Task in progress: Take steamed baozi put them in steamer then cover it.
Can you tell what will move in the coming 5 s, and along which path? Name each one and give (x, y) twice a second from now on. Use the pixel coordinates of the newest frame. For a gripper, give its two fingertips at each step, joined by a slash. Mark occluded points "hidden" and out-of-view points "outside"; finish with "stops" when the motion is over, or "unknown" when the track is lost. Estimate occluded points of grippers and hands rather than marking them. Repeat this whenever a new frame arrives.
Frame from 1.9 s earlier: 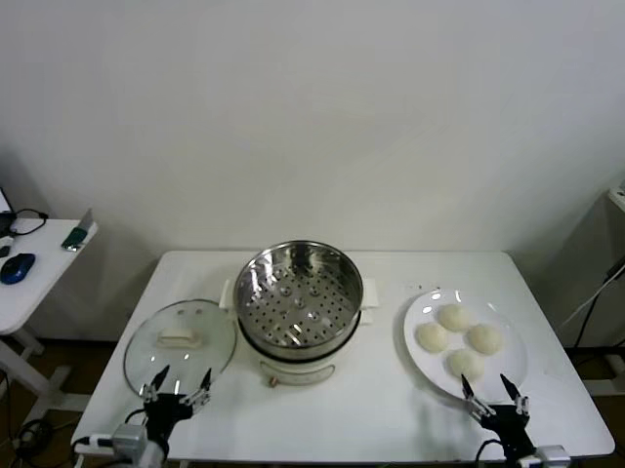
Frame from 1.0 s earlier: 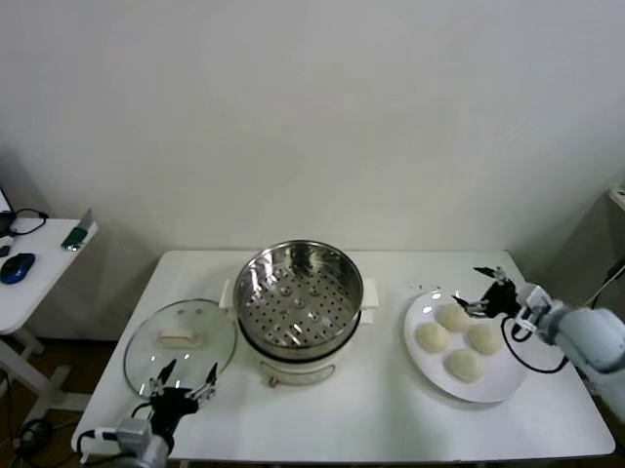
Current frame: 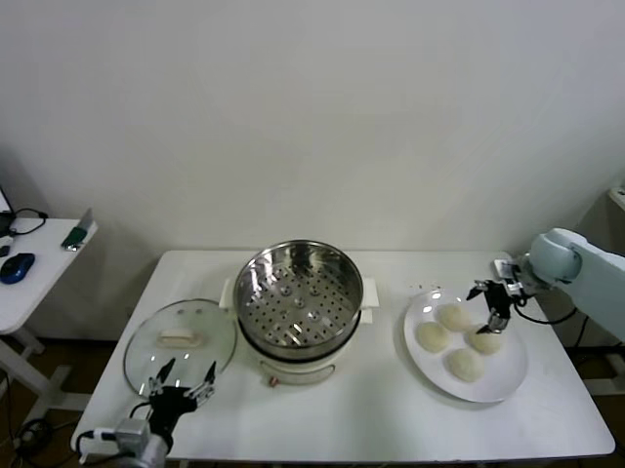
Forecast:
white baozi: (453, 317) (452, 317) (452, 316) (450, 315) (446, 286) (376, 244) (321, 264) (303, 275) stops
robot's right gripper: (471, 303)/(480, 337) (458, 301)/(467, 332) (457, 302)/(466, 333) (453, 303)/(461, 330) (439, 267)/(451, 294) (359, 238)/(387, 259) (307, 261)/(339, 271) (292, 270)/(322, 276) (286, 267)/(319, 274) (312, 246)/(346, 262) (425, 261)/(447, 293)

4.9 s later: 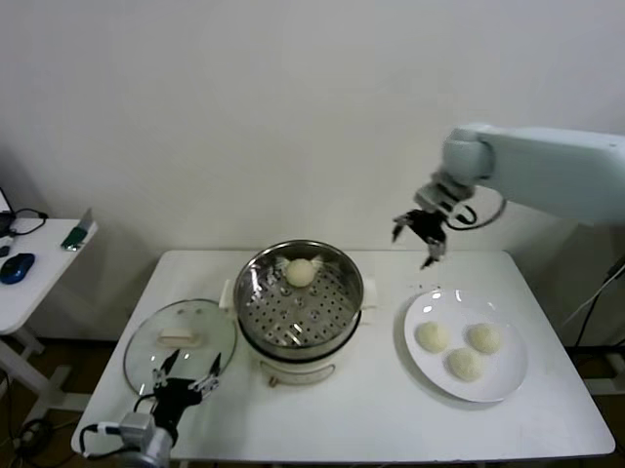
white baozi: (433, 337) (433, 337) (433, 337) (427, 313) (422, 288) (416, 263) (341, 269) (278, 277) (267, 293) (267, 298) (267, 298)
robot's right gripper: (409, 248)/(435, 278) (444, 307)/(458, 343) (445, 319)/(453, 353) (436, 323)/(442, 354) (437, 315)/(442, 342) (412, 247)/(419, 275) (323, 238)/(329, 269) (279, 266)/(285, 295) (271, 279)/(275, 307) (270, 279)/(276, 312) (304, 267)/(314, 302)

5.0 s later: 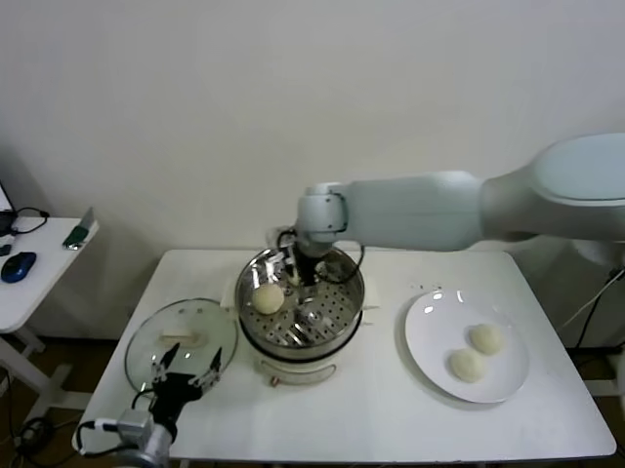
white baozi: (466, 365) (466, 365) (466, 365) (467, 365) (468, 365) (467, 363) (461, 348) (452, 312) (376, 253) (308, 296) (302, 309)
robot's right gripper: (304, 267)/(314, 302) (423, 271)/(437, 307) (469, 329)/(483, 367) (475, 343)/(486, 381) (471, 348)/(481, 385) (470, 350)/(477, 383) (465, 349)/(473, 379) (446, 295)/(460, 324) (362, 245)/(390, 266) (296, 292)/(328, 302) (284, 323)/(316, 329)

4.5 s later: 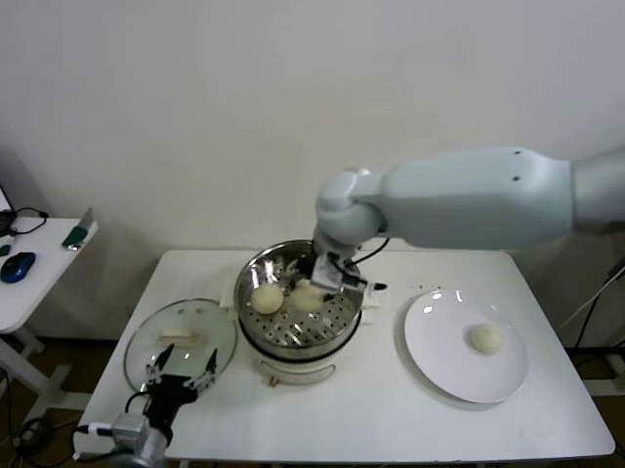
white baozi: (308, 296) (302, 309) (297, 321) (293, 331) stops
white baozi: (485, 338) (485, 338) (485, 338) (485, 338) (485, 338) (485, 338) (487, 338) (486, 338) (485, 334) (466, 290) (394, 252)
robot's right gripper: (296, 292)/(328, 302) (284, 323)/(316, 329) (280, 325)/(318, 331) (322, 274)/(358, 289) (443, 256)/(467, 287) (488, 307)/(504, 341) (493, 323)/(505, 357) (489, 323)/(500, 356) (488, 323)/(496, 352) (470, 281)/(479, 309) (393, 231)/(403, 262)

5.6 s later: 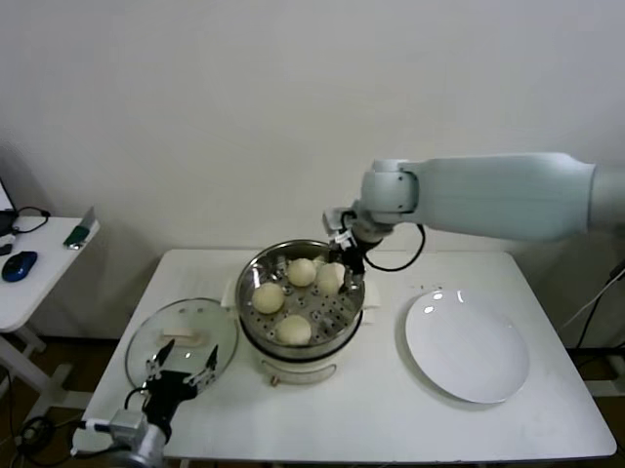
white baozi: (331, 279) (327, 295) (327, 299) stops
robot's left gripper: (176, 337)/(218, 343) (176, 337)/(218, 343) (176, 336)/(218, 341) (174, 333)/(217, 337) (174, 330)/(216, 336) (172, 328)/(214, 335) (157, 329)/(201, 337) (138, 320)/(174, 338) (157, 335)/(174, 354) (162, 327)/(174, 346) (167, 314)/(177, 334)
robot's right gripper: (335, 265)/(345, 295) (330, 284)/(340, 313) (327, 281)/(338, 314) (327, 227)/(325, 263) (412, 188)/(389, 216) (460, 231)/(426, 247) (491, 319)/(454, 325) (500, 341)/(461, 342) (503, 346)/(463, 345) (507, 355)/(467, 353) (511, 358)/(471, 355)

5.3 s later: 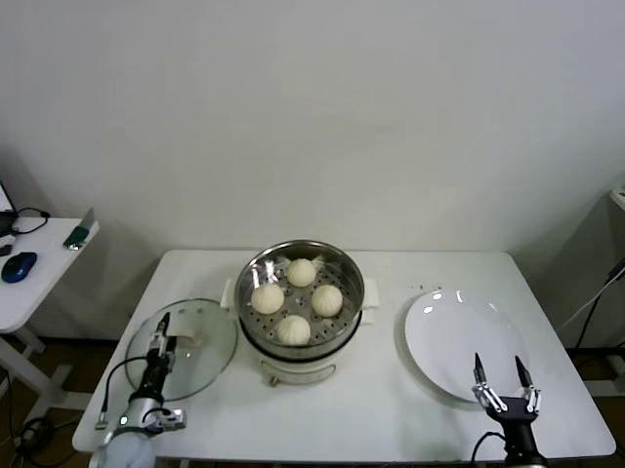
glass lid with white handle: (181, 349) (179, 348) (176, 340) (149, 304) (161, 273) (220, 270) (274, 279) (304, 288) (302, 295) stops
robot's left gripper: (169, 311)/(178, 329) (171, 319)/(174, 325) (169, 313)/(170, 315) (133, 275)/(135, 277) (144, 236)/(145, 238) (203, 233)/(204, 236) (268, 246)/(269, 249) (295, 255)/(295, 257) (295, 259)/(295, 261) (294, 259)/(295, 261) (292, 254)/(297, 272)

